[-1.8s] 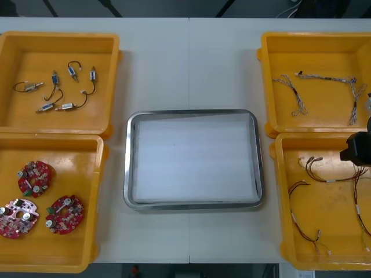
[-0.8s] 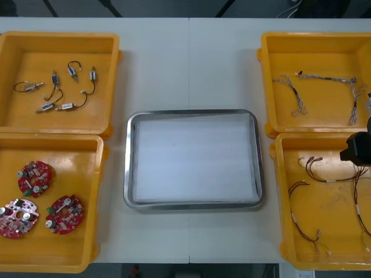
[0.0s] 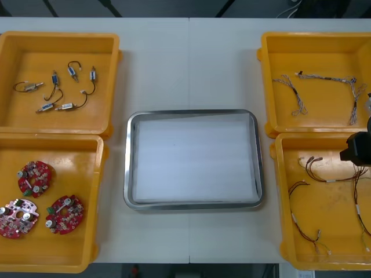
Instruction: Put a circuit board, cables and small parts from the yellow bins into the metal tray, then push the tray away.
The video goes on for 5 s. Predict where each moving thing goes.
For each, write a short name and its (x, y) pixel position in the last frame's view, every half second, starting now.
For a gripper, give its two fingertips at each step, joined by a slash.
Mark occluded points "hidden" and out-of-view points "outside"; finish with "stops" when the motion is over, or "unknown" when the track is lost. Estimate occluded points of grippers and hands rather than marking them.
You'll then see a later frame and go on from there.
right gripper: (341, 156)/(359, 163) (341, 156)/(359, 163) (341, 156)/(359, 163) (341, 156)/(359, 163) (342, 161)/(360, 168) (348, 176)/(365, 182) (358, 190)/(370, 196) (362, 198)/(370, 204) (359, 203)/(370, 209) (357, 207)/(370, 213) (358, 206)/(369, 214)

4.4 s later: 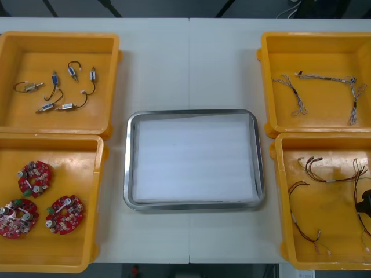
round red circuit board: (19, 218) (19, 218) (19, 218) (19, 218) (19, 218) (19, 218) (18, 218) (18, 215) (9, 210) (1, 185) (0, 158)
red, black and yellow cable: (359, 203) (361, 203) (362, 202) (364, 202) (370, 183) (370, 175) (367, 164) (356, 162) (344, 156) (337, 155) (336, 155)
left gripper: outside outside outside (9, 209)/(0, 219) (11, 211)/(0, 221) (11, 213)/(0, 222) (10, 213)/(0, 221) (8, 212)/(1, 216) (2, 207)/(0, 211) outside outside
right gripper: (356, 207)/(370, 213) (358, 206)/(369, 214) (359, 205)/(368, 215) (360, 204)/(366, 216) outside outside (367, 167)/(369, 172) (357, 164)/(362, 170) (345, 159)/(350, 164) (338, 158)/(343, 163) (337, 158)/(341, 163)

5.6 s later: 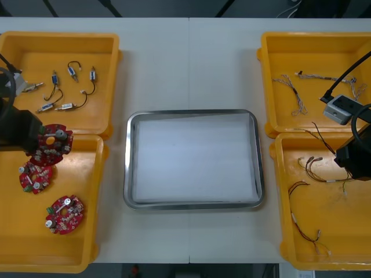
round red circuit board: (49, 145) (88, 151) (123, 156) (146, 163) (156, 174) (159, 181) stops
red, black and yellow cable: (336, 155) (336, 155) (336, 155) (336, 155) (336, 155) (336, 155) (336, 155) (336, 155) (336, 155) (317, 153) (299, 151)
left gripper: (39, 143)/(33, 148) (80, 149)/(73, 154) (116, 153)/(109, 158) (140, 161)/(133, 166) (150, 172)/(143, 176) (153, 178)/(147, 183) (157, 177)/(145, 184) (152, 166)/(132, 178) (131, 142)/(108, 156) (97, 113)/(75, 129) (64, 84)/(42, 102)
right gripper: (337, 158)/(341, 163) (337, 158)/(341, 163) (337, 158)/(341, 163) (337, 158)/(341, 163) (337, 158)/(341, 163) (337, 158)/(341, 163) (337, 158)/(341, 163) (337, 158)/(341, 163) (337, 158)/(341, 163) (320, 155)/(324, 160) (303, 153)/(306, 158)

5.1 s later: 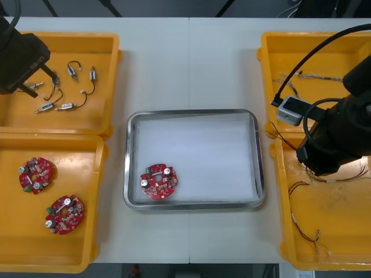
red, black and yellow cable: (296, 151) (253, 156) (231, 169) (224, 175) (217, 181) (213, 185) stops
left gripper: (57, 78)/(36, 96) (33, 61)/(24, 82) (10, 52)/(9, 74) (17, 57)/(20, 75) (22, 67)/(26, 84) (25, 76)/(28, 92) (26, 79)/(27, 95) (27, 81)/(28, 96) (29, 84)/(30, 93) (29, 84)/(29, 91) (32, 86)/(30, 92)
right gripper: (299, 152)/(303, 158) (259, 155)/(261, 161) (238, 168)/(239, 174) (229, 176)/(229, 182) (220, 182)/(221, 191) (225, 181)/(226, 196) (250, 164)/(251, 182) (286, 145)/(304, 152) (311, 123)/(332, 123) (333, 106)/(356, 112) (353, 98)/(368, 106)

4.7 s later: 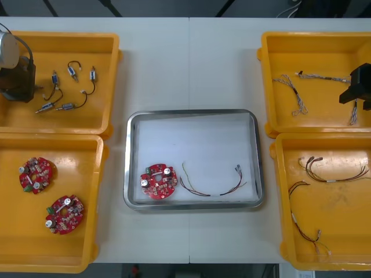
small solenoid with black wire: (28, 87) (30, 88) (20, 83) (9, 76) (31, 82) (75, 97) (120, 112) (141, 121) (145, 127) (149, 133) (151, 136)
grey twisted cable: (355, 101) (355, 101) (355, 101) (355, 101) (355, 101) (354, 100) (354, 100) (355, 99) (357, 96) (359, 93) (363, 82)
left gripper: (30, 85)/(29, 91) (33, 86)/(30, 93) (26, 82)/(20, 90) (14, 76)/(6, 82) (36, 82)/(27, 88) (81, 97)/(73, 103) (125, 112)/(119, 117) (146, 122)/(140, 126) (150, 128)/(144, 132) (154, 134)/(148, 138) (158, 133)/(147, 142)
right gripper: (341, 100)/(365, 107) (360, 98)/(369, 105) (364, 93)/(370, 101) (355, 91)/(370, 98) (349, 93)/(369, 99) (345, 97)/(365, 103) (341, 101)/(360, 106) (343, 100)/(360, 104) (349, 96)/(361, 99) (355, 92)/(362, 94) (363, 83)/(368, 85)

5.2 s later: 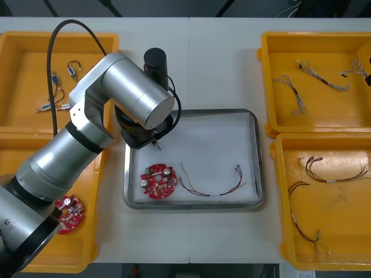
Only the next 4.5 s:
grey twisted cable: (365, 76) (362, 69) (358, 59) (314, 67) (262, 95) (228, 120) (216, 136) (213, 144) stops
left gripper: (159, 133)/(146, 144) (161, 123)/(141, 137) (135, 79)/(112, 94) (78, 56)/(59, 75) (38, 53)/(24, 74) (23, 52)/(16, 72) (26, 58)/(24, 79) (38, 71)/(36, 90) (41, 92)/(38, 110) (50, 96)/(47, 114)
right gripper: (367, 79)/(370, 82) (367, 71)/(370, 74) (363, 63)/(368, 66) (318, 68)/(322, 72) (266, 95)/(270, 99) (233, 118)/(235, 123) (221, 134)/(222, 140) (219, 142)/(220, 150) (225, 134)/(226, 151) (233, 120)/(230, 138)

